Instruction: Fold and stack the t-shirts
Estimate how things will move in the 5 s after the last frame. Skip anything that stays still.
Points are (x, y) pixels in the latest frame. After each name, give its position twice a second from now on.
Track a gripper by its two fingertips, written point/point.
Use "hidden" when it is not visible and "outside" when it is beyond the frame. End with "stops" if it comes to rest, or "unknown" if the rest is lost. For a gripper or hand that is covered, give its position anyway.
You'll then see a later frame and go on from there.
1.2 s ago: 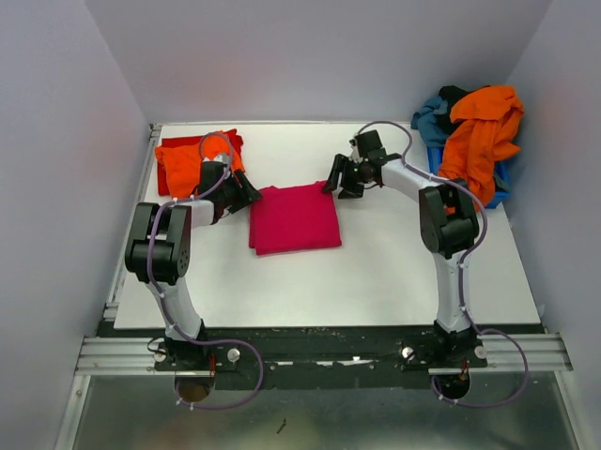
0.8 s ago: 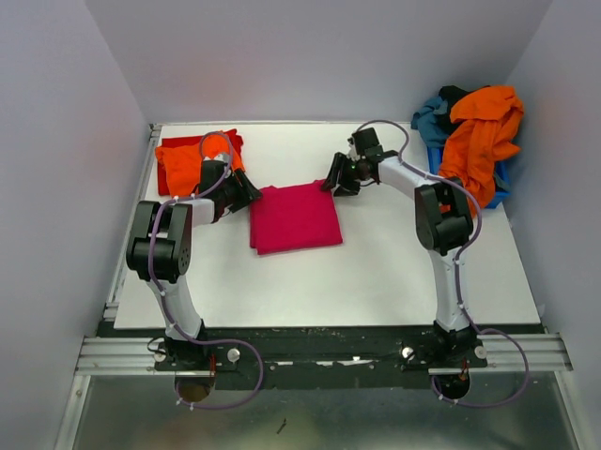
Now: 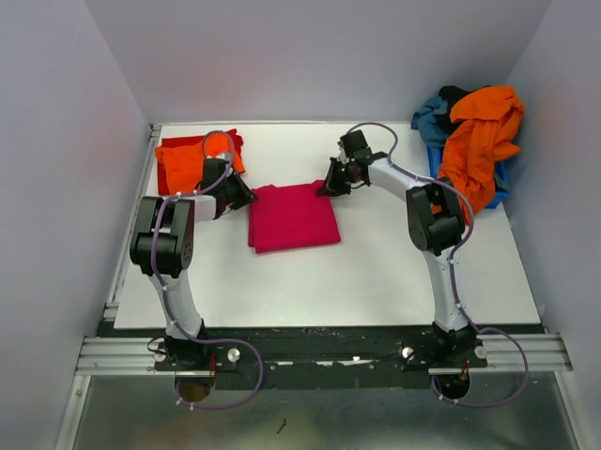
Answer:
folded magenta t-shirt: (293, 217) (289, 212) (256, 192) (217, 172) (204, 168) (200, 164) stops
robot's left gripper: (256, 197)/(257, 196) (249, 193)/(249, 193) (213, 175)/(213, 175) (168, 152)/(168, 152) (152, 154)/(152, 154) (149, 150)/(149, 150) (153, 145)/(153, 145) (162, 145)/(162, 145) (147, 146)/(163, 131) (144, 147)/(164, 127) (179, 156)/(203, 138)
robot's right gripper: (318, 196)/(318, 196) (318, 189)/(318, 189) (285, 163)/(285, 163) (249, 148)/(249, 148) (233, 144)/(233, 144) (227, 141)/(227, 141) (227, 138)/(227, 138) (232, 139)/(232, 139) (240, 122)/(257, 123) (258, 116)/(275, 117) (290, 136)/(304, 140)

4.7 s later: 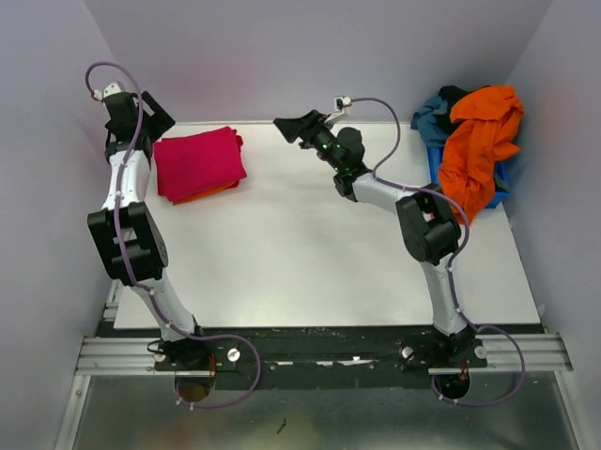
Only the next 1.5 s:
robot's left gripper: (146, 137)/(168, 117) (199, 165)/(225, 149) (240, 207)/(266, 199) (250, 236)/(276, 237)
robot's right gripper: (275, 121)/(289, 123) (303, 151)/(320, 155) (356, 208)/(380, 207) (381, 245)/(406, 243)

